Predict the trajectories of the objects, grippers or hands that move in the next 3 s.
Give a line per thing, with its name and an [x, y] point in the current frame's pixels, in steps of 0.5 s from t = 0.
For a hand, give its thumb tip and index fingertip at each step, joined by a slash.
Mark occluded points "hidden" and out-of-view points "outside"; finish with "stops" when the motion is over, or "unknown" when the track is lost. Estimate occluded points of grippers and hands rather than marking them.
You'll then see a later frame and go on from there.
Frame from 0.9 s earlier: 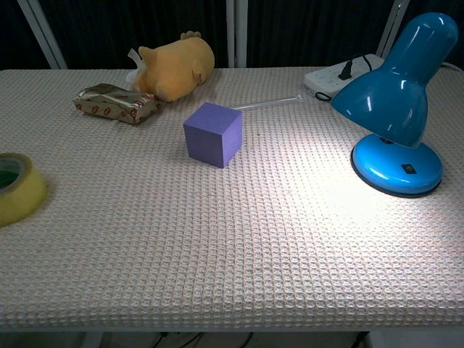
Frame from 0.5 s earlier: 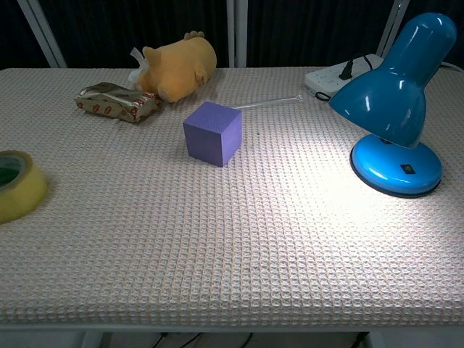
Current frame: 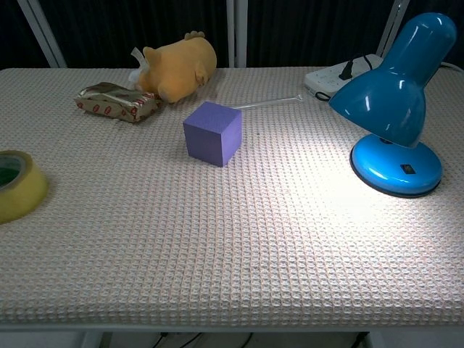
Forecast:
robot hand: outside outside [458, 207]/[418, 146] [452, 213]/[410, 160] [450, 217]/[407, 162] [447, 217]/[404, 164] outside

